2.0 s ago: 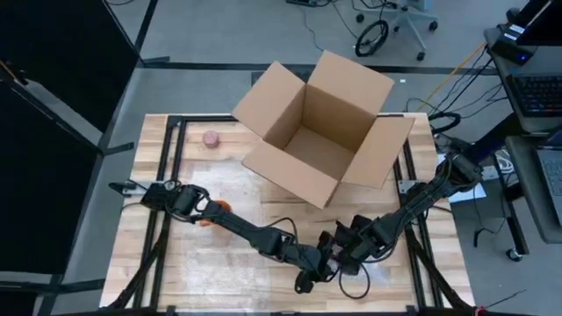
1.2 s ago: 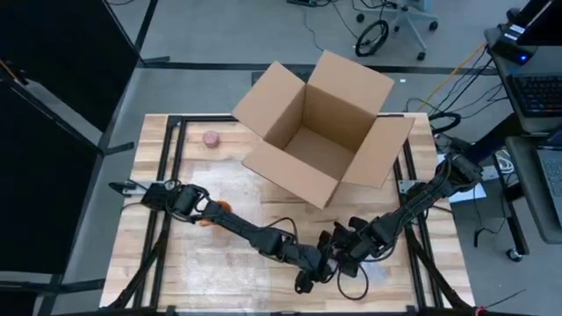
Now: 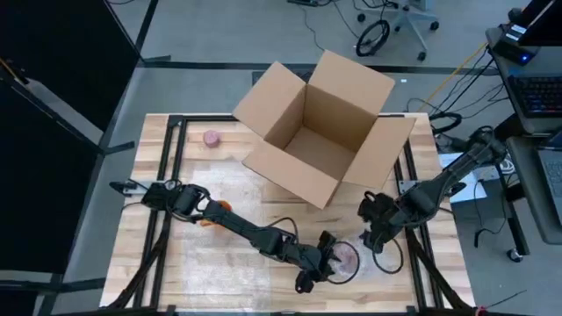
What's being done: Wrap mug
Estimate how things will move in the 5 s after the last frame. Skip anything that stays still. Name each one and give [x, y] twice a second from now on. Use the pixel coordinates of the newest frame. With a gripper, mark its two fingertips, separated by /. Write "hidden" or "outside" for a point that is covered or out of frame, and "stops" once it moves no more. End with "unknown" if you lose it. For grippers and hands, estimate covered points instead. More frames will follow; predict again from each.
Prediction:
right gripper: [359, 233]/[362, 238] [362, 232]/[364, 237] [356, 235]/[358, 250] [358, 240]/[359, 255] [364, 247]/[364, 257] [366, 252]/[366, 258] [350, 251]/[352, 257] [335, 249]/[337, 255] [340, 249]/[343, 260] [346, 248]/[348, 263] [351, 246]/[354, 261]

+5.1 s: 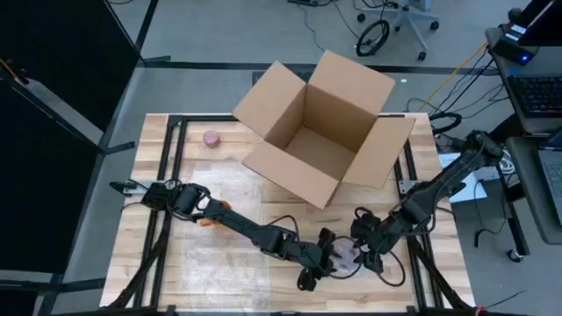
right gripper: [352, 246]/[355, 261] [350, 248]/[352, 252] [332, 250]/[335, 255] [330, 250]/[333, 255] [329, 250]/[331, 255] [328, 250]/[331, 255] [333, 249]/[335, 255] [338, 248]/[339, 255] [334, 248]/[337, 259] [330, 248]/[335, 262] [333, 244]/[339, 262]

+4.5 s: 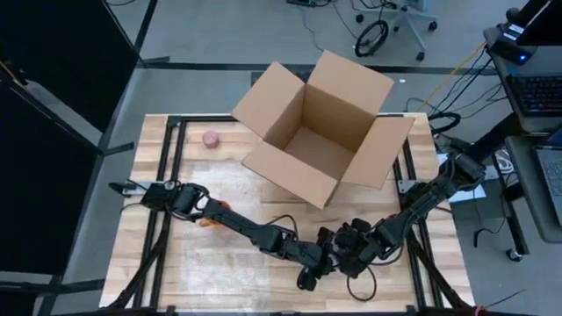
left gripper: [340, 256]/[335, 269] [340, 256]/[335, 269] [340, 256]/[335, 269] [340, 256]/[336, 270] [340, 255]/[336, 270] [341, 254]/[337, 271] [343, 250]/[339, 267] [344, 242]/[342, 257] [345, 238]/[344, 253] stops
right gripper: [330, 248]/[335, 262] [333, 244]/[339, 262] [335, 239]/[344, 261] [335, 242]/[342, 258] [335, 246]/[340, 255] [337, 247]/[340, 253] [339, 245]/[342, 252] stops

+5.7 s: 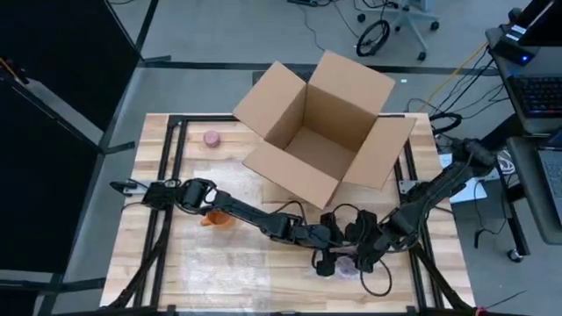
pink mug: [347, 264] [347, 264] [347, 264] [347, 264] hidden [345, 281] [349, 249] [329, 130] [308, 100] [318, 125] [317, 148]
small bubble wrap sheet: [344, 264] [344, 264] [344, 264] [344, 264] [344, 265] [341, 282] [350, 257] [326, 136] [309, 105] [317, 125] [318, 148]
cardboard box: [321, 130] [321, 130] [321, 130] [321, 130] [321, 130] [321, 130] [321, 130] [321, 130] [319, 127] [314, 120] [311, 124]
left gripper: [348, 240]/[347, 255] [348, 240]/[347, 255] [348, 240]/[347, 255] [346, 239]/[345, 254] [339, 237]/[339, 252] [316, 249]/[317, 257] [302, 246]/[303, 253] [297, 235]/[298, 242] [295, 229]/[296, 236] stops
right gripper: [344, 241]/[351, 257] [338, 243]/[345, 257] [343, 241]/[351, 256] [335, 245]/[342, 261] [335, 247]/[342, 261] [338, 264]/[342, 272] [341, 227]/[352, 247] [333, 111]/[338, 132] [317, 91]/[318, 108] [314, 123]/[313, 131] [312, 143]/[310, 152]

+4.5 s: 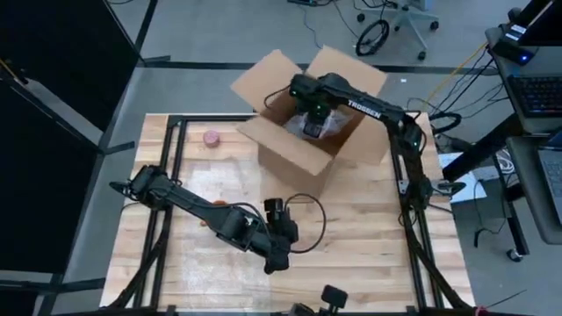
pink mug: [318, 125] [317, 148] [317, 148] [314, 152] [312, 155] stops
small bubble wrap sheet: [317, 125] [318, 148] [318, 148] [317, 152] stops
left gripper: [293, 228]/[294, 235] [294, 226]/[295, 233] [294, 225]/[295, 232] [294, 226]/[294, 233] [293, 228]/[294, 235] [278, 244]/[279, 252] [255, 271]/[256, 280] [242, 298]/[243, 308] outside outside outside
right gripper: [314, 123]/[313, 131] [312, 143]/[310, 152] [313, 142]/[309, 153] [308, 138]/[303, 155] [311, 134]/[306, 154] [319, 161]/[315, 183] [326, 209]/[326, 235] [313, 255]/[314, 281] [308, 268]/[308, 293] [302, 280]/[303, 305] [298, 288]/[298, 313]

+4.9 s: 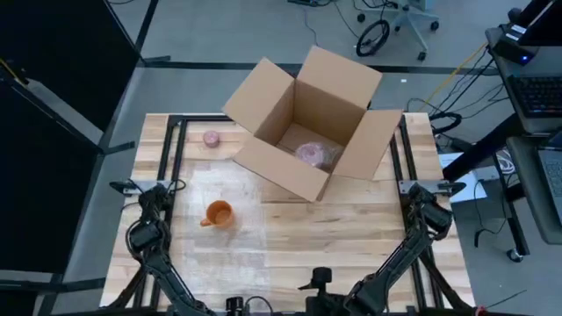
large bubble wrap sheet: [226, 237] [225, 237] [225, 237] [225, 233] [225, 228] [225, 223] stops
left gripper: outside outside [252, 311]/[253, 314] [251, 297]/[252, 302] [249, 268]/[250, 272] [249, 245]/[249, 249] [250, 231]/[250, 238] [235, 235]/[234, 243] [211, 252]/[210, 255] [206, 255]/[206, 258] [205, 255]/[205, 258]
right gripper: [298, 288]/[299, 313] [297, 286]/[297, 312] [296, 285]/[296, 310] [291, 280]/[292, 304] [274, 266]/[276, 290] [253, 259]/[257, 281] [239, 231]/[242, 249] [238, 228]/[240, 243] [241, 227]/[241, 237] [241, 228]/[241, 237] [237, 227]/[238, 233]

